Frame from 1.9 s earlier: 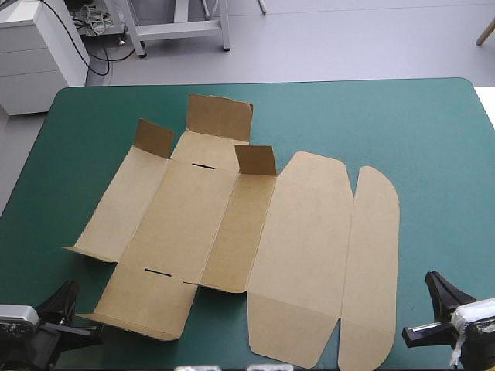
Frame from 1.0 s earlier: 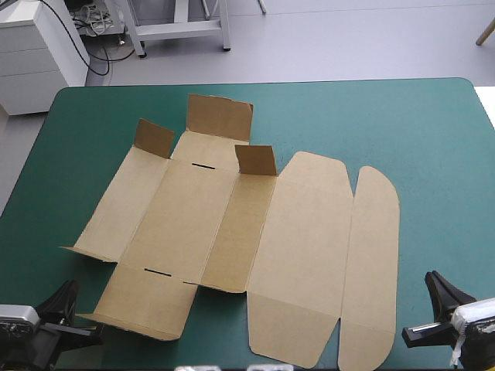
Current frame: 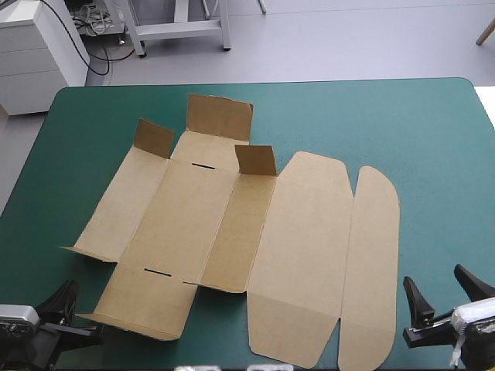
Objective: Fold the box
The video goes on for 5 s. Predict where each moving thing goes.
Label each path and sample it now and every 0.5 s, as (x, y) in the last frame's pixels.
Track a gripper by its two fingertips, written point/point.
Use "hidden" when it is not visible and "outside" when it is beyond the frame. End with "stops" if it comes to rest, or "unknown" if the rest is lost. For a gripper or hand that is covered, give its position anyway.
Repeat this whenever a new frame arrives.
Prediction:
right gripper: (407, 278)/(458, 267) (377, 217)/(428, 201) (317, 170)/(356, 150) (270, 154)/(294, 132) (254, 163)/(270, 140) (254, 170)/(266, 148) (250, 169)/(260, 151) (251, 162)/(253, 158) (247, 165)/(248, 161) (242, 168)/(243, 164) (239, 169)/(239, 164)

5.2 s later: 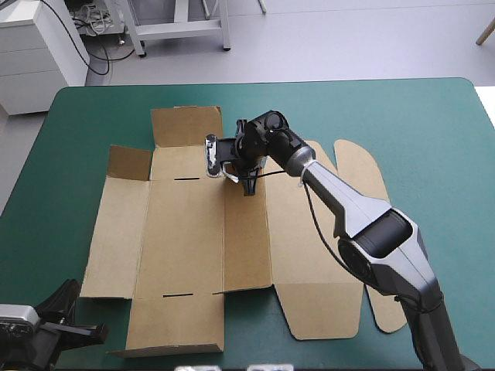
left gripper: (69, 281)/(76, 281) (69, 281)/(76, 281) (69, 281)/(76, 281) (64, 281)/(80, 281) (42, 278)/(102, 278) (39, 227)/(102, 227) (43, 178)/(100, 187) (49, 190)/(97, 192) (63, 214)/(106, 210) (76, 238)/(116, 227) (91, 254)/(126, 240)
right gripper: (239, 168)/(239, 163) (239, 167)/(240, 161) (234, 171)/(243, 146) (243, 140)/(273, 119) (316, 143)/(358, 130) (359, 178)/(398, 169) (387, 222)/(404, 218) (401, 245)/(407, 243) (407, 255)/(413, 252) (413, 264)/(419, 262) (417, 271)/(423, 268)

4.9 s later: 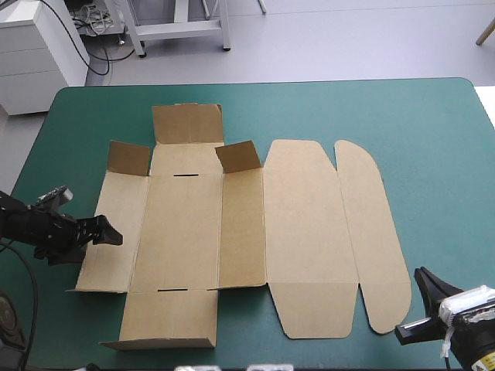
brown cardboard box: (233, 230) (234, 230) (238, 229) (245, 220) (251, 221) (249, 232) (263, 227) (270, 241) (262, 250) stops
left gripper: (87, 255)/(122, 240) (101, 252)/(136, 239) (119, 250)/(124, 249) (124, 220)/(129, 221) (134, 180)/(139, 183) (167, 148)/(171, 153) (201, 141)/(203, 146) (214, 153)/(215, 158) (218, 150)/(218, 156) (220, 151)/(220, 158) (221, 154)/(221, 161)

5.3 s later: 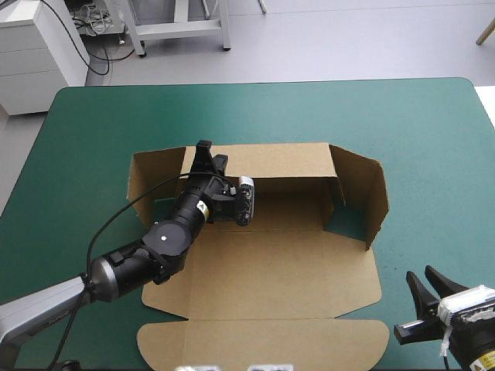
right gripper: (409, 273)/(428, 267) (402, 249)/(459, 241) (383, 181)/(432, 178) (360, 136)/(408, 137) (364, 154)/(409, 156) (367, 172)/(409, 176) (358, 199)/(401, 201) (341, 218)/(380, 215) (321, 222)/(360, 218) (307, 212)/(347, 209) (312, 201)/(331, 200)

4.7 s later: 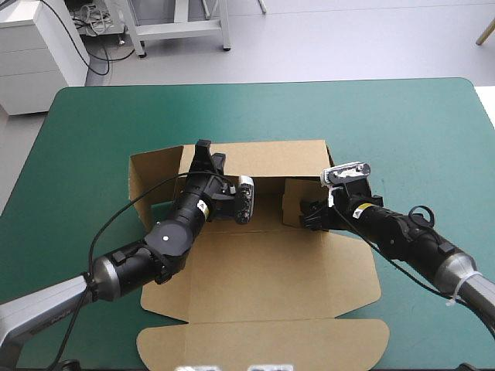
brown cardboard box: (254, 254) (249, 254) (250, 253) (257, 243) (269, 220) (268, 209) stops
left gripper: (220, 155)/(219, 161) (217, 153)/(216, 159) (215, 150)/(214, 156) (216, 138)/(212, 172) (215, 138)/(212, 172) (216, 143)/(213, 166) (205, 145)/(205, 151) (172, 126)/(175, 131) (92, 133)/(96, 136) (54, 153)/(58, 155) (65, 166)/(69, 170)
right gripper: (303, 206)/(344, 204) (317, 199)/(324, 198) (316, 197)/(323, 196) (321, 185)/(327, 185) (326, 159)/(332, 158) (323, 149)/(329, 148) stops

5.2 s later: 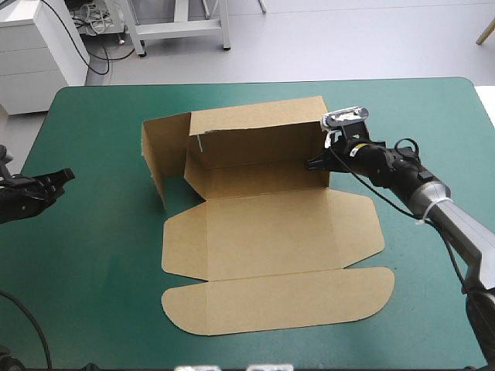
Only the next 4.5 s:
brown cardboard box: (266, 213) (273, 214) (273, 220) stops
left gripper: (70, 171)/(73, 176) (68, 167)/(71, 172) (67, 164)/(71, 169) (66, 161)/(70, 167) stops
right gripper: (322, 151)/(328, 151) (326, 139)/(332, 139) (323, 142)/(330, 141) (321, 145)/(327, 144) (318, 151)/(329, 149) (310, 130)/(344, 126) (324, 110)/(363, 106) (318, 115)/(357, 111) (308, 133)/(344, 129) (305, 151)/(341, 145)

